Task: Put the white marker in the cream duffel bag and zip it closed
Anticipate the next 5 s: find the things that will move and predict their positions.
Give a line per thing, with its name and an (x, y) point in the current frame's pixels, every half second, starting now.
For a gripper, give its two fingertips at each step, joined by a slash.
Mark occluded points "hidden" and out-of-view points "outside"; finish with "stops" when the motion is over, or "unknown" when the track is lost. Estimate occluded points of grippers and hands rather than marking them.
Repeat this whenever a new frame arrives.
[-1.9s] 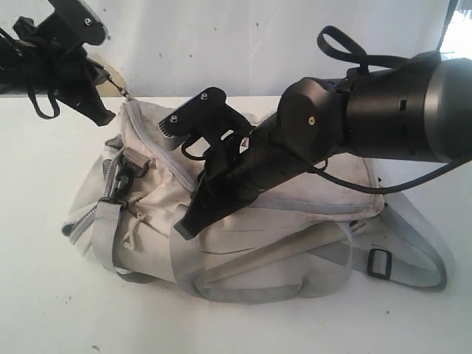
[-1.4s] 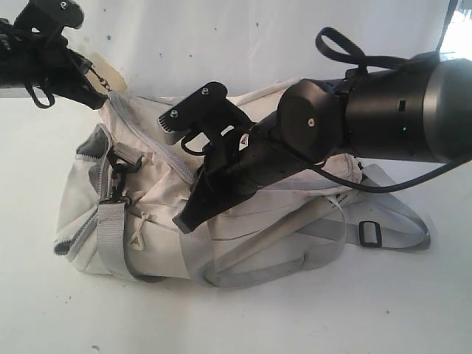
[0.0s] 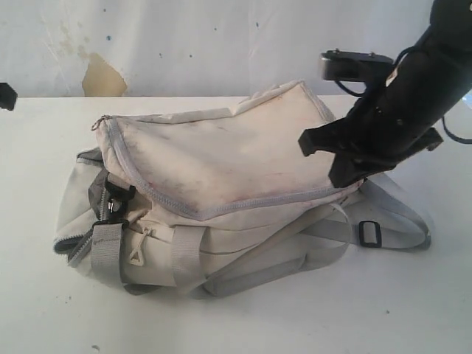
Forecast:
robot's right gripper: (332, 184)/(333, 184) (450, 189)/(450, 189) (470, 187)/(470, 187) outside outside outside outside outside outside outside outside

